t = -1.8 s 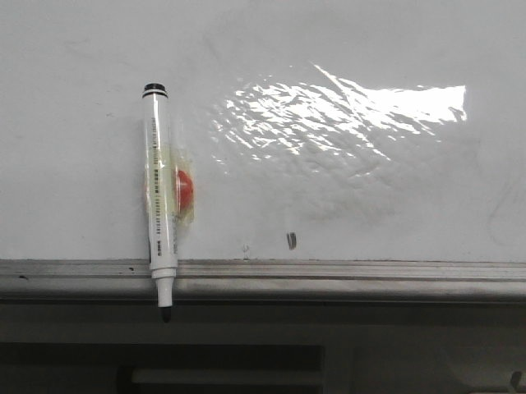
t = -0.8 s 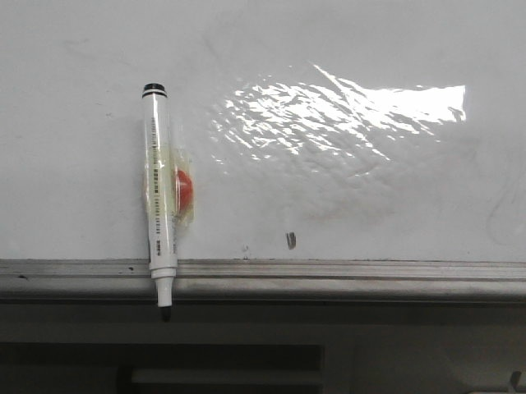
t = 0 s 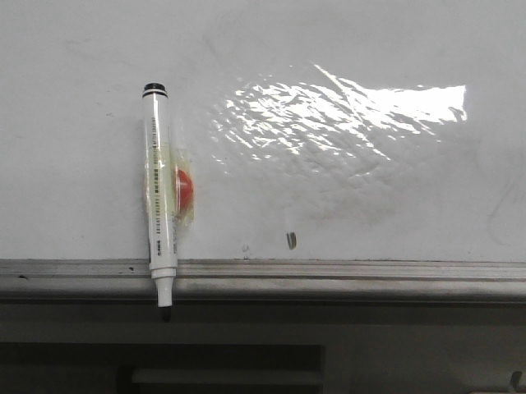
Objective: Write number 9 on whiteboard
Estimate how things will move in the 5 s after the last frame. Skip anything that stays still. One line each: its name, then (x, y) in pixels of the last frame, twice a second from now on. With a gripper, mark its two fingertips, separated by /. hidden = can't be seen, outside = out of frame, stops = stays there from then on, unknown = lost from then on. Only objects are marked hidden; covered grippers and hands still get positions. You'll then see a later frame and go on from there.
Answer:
white marker with taped red magnet: (162, 195) (162, 195) (162, 195) (162, 195) (162, 196) (164, 196) (165, 196) (187, 186) (215, 171) (230, 164) (220, 174)
left gripper: outside outside (20, 177)/(0, 205) (104, 167)/(74, 204) (156, 213)/(118, 241) (178, 241)/(136, 264) (202, 255)/(161, 273) (195, 265)/(179, 261) (190, 272)/(198, 244) (186, 277)/(209, 234) (177, 283)/(204, 240)
right gripper: outside outside outside outside outside outside outside outside outside (353, 62)/(349, 47) (233, 115)/(259, 77)

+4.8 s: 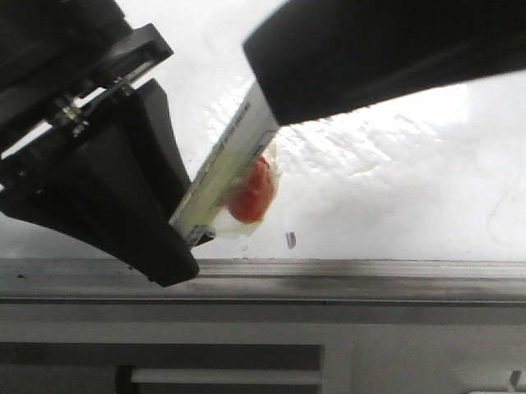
white marker with taped red magnet: (227, 167) (210, 186) (208, 195) (213, 183) hidden hidden (511, 18) (398, 5) (379, 7) (374, 9) (373, 11)
left gripper: (183, 277)/(207, 234) (168, 294)/(198, 250) (168, 303)/(196, 259) (173, 303)/(204, 253) outside outside outside outside outside outside outside
right gripper: (262, 84)/(284, 62) (187, 163)/(220, 100) (145, 225)/(184, 164) (161, 170)/(197, 133) outside outside outside outside outside outside outside

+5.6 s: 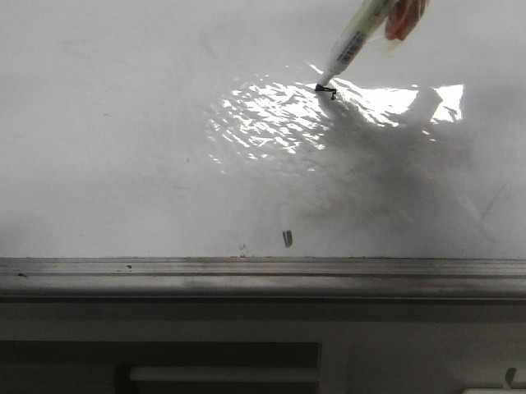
white marker with taped red magnet: (372, 13) (375, 56) (386, 48) (390, 19) (402, 74) (399, 144) (352, 31) (381, 47) (348, 47) (296, 41) (277, 76)
left gripper: outside outside outside outside outside outside outside (7, 26)/(12, 3) (228, 147)/(234, 91) (272, 199)/(274, 138) (245, 246)/(259, 189)
right gripper: outside (354, 33)/(383, 25) (368, 16)/(395, 10) outside (382, 40)/(408, 30) (382, 138)/(403, 117) outside outside outside outside outside

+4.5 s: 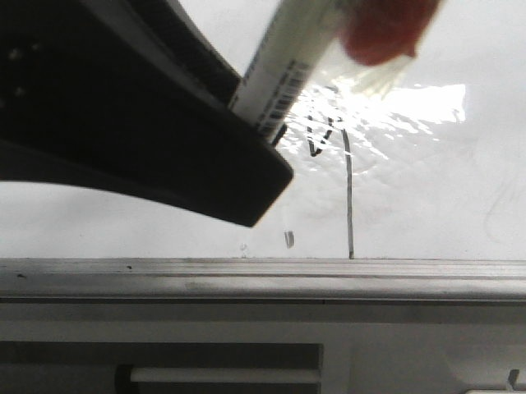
white marker with taped red magnet: (296, 41) (277, 76) (268, 97) (273, 96) (248, 88) (216, 79) (192, 73) (205, 81) (218, 88) (231, 93) (233, 94)
left gripper: (272, 199)/(275, 138) (245, 246)/(259, 189) (233, 267)/(242, 217) (244, 248)/(224, 210) (248, 203)/(213, 196) (251, 150)/(203, 181) (257, 105)/(200, 169) (278, 87)/(220, 168) (280, 106)/(222, 170) (270, 149)/(212, 175) (254, 61)/(137, 117)

